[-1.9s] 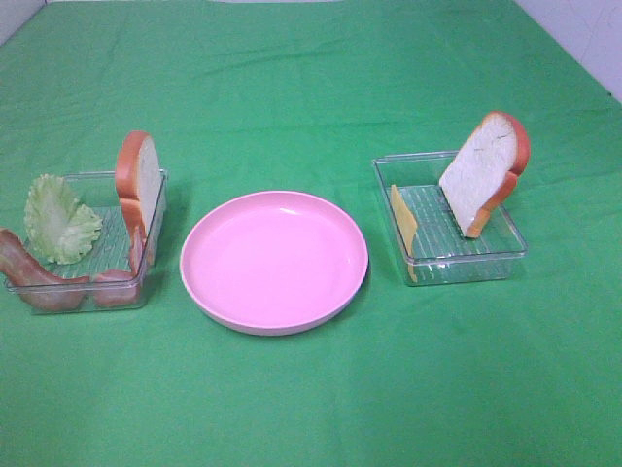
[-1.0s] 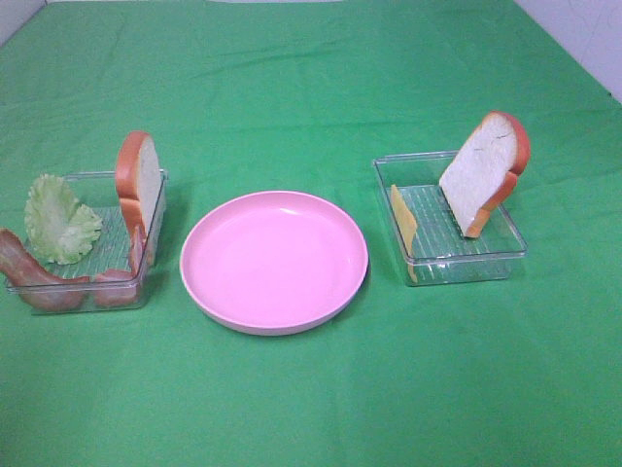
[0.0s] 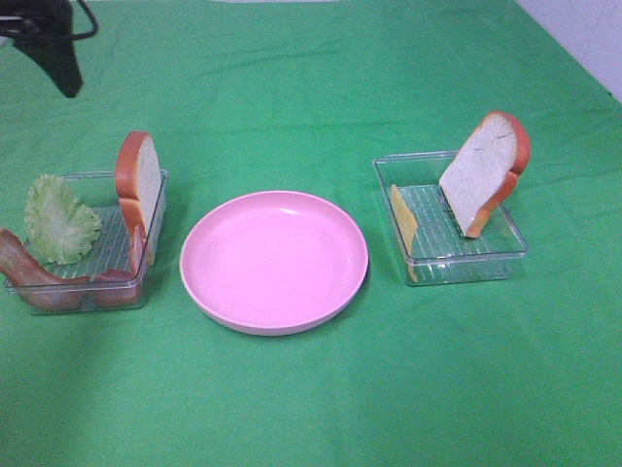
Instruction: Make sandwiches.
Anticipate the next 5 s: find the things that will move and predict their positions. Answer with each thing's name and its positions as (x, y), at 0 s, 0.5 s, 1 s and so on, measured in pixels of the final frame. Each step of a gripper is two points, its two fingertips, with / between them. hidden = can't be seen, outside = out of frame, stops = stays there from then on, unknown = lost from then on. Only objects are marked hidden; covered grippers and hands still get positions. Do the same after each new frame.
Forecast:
white bread slice: (139, 197) (139, 197) (139, 197) (135, 202) (132, 203) (124, 173) (122, 104) (159, 121) (248, 197) (291, 222) (296, 232)
black robot gripper: (0, 97)/(73, 97) (76, 164)/(168, 168) (90, 192)/(177, 199) (111, 191)/(154, 197) (117, 191)/(144, 197) (108, 163)/(135, 169) (103, 95)/(129, 99) (139, 120)/(164, 115) (231, 194)/(253, 189) (274, 221)/(296, 215) (279, 231)/(300, 225)

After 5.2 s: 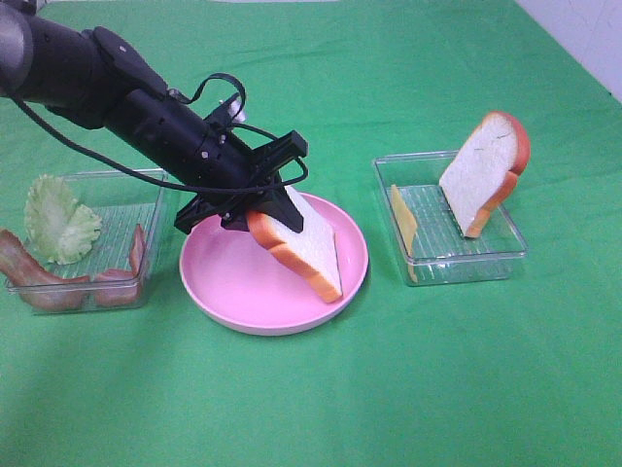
white bread slice: (296, 239) (287, 250) (277, 260) (272, 266) stops
green lettuce leaf: (61, 221) (61, 221) (61, 221) (61, 221) (61, 221) (61, 221) (61, 221) (61, 222) (61, 222) (63, 222) (64, 168)
black robot gripper: (279, 237)/(300, 232) (230, 226)/(272, 220) (181, 214)/(244, 209) (113, 195)/(190, 199) (37, 171)/(114, 184) (0, 171)/(73, 183) (0, 188)/(70, 199) (0, 205)/(67, 214) (13, 209)/(63, 213) (35, 208)/(49, 211) (51, 154)/(58, 156)

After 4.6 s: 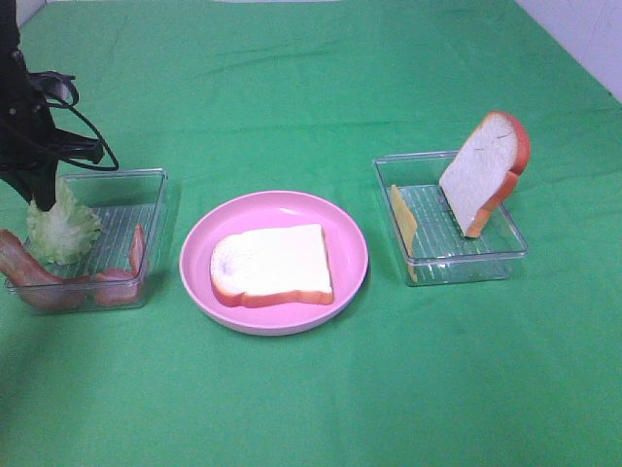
green lettuce leaf: (63, 222) (65, 155) (166, 84) (282, 131) (315, 191) (319, 240) (295, 246) (293, 251) (281, 249) stops
black robot gripper: (40, 208)/(47, 210) (54, 141)/(60, 143) (150, 69)/(156, 71) (271, 115)/(278, 117) (306, 175)/(313, 177) (309, 221)/(315, 224) (272, 225)/(278, 228) (263, 235)/(270, 238) (242, 229)/(275, 239) (213, 172)/(301, 190) (161, 139)/(261, 154)

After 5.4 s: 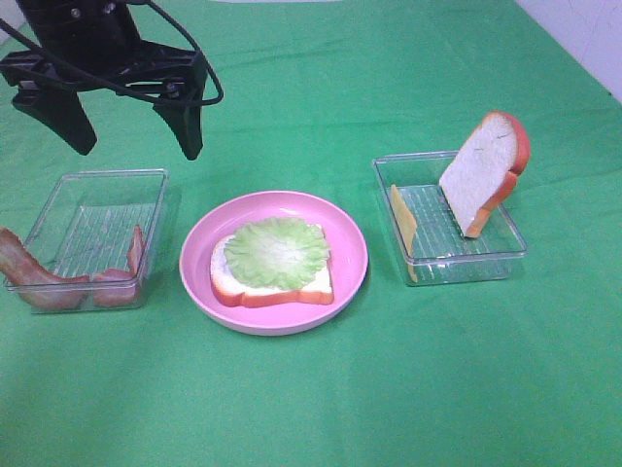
pink bacon strip: (122, 275) (122, 275) (122, 275) (122, 275) (122, 275) (122, 275) (121, 273) (123, 258) (164, 196) (277, 175) (333, 229)
black robot gripper: (86, 155)/(192, 160) (76, 209)/(183, 212) (66, 263)/(173, 265) (80, 260)/(179, 262) (92, 258)/(178, 260) (103, 259)/(166, 260) (116, 253)/(148, 255) (125, 235)/(132, 238) (149, 174)/(156, 177) (259, 149)/(266, 152) (317, 208)/(324, 209)

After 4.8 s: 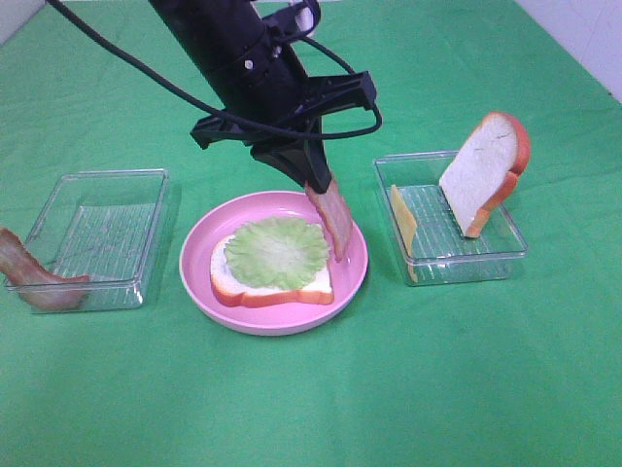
pink bacon strip: (331, 214) (333, 249) (291, 242) (282, 247) (274, 251) (267, 255) stops
black robot gripper: (316, 192)/(323, 193) (314, 229)/(320, 231) (252, 221)/(258, 223) (215, 198)/(254, 210) (179, 176)/(250, 196) (139, 162)/(233, 189) (88, 185)/(165, 205) (37, 209)/(96, 221) (0, 231)/(48, 237) (0, 247)/(54, 252) (0, 254)/(43, 258)

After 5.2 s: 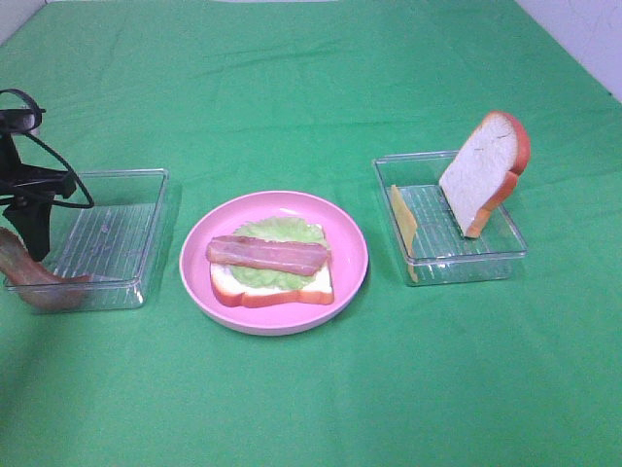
reddish-brown bacon strip: (37, 277) (37, 277) (35, 241) (39, 203) (142, 171) (253, 157) (296, 185) (314, 208) (298, 221) (284, 227) (270, 242)
black robot gripper: (0, 257)/(39, 261) (0, 262)/(7, 265) (0, 228)/(4, 231) (8, 191)/(12, 194) (123, 161)/(128, 162) (230, 151)/(237, 151) (279, 184)/(286, 185) (301, 208)/(307, 209) (272, 218)/(278, 219) (244, 221)/(266, 224) (208, 228)/(294, 233)

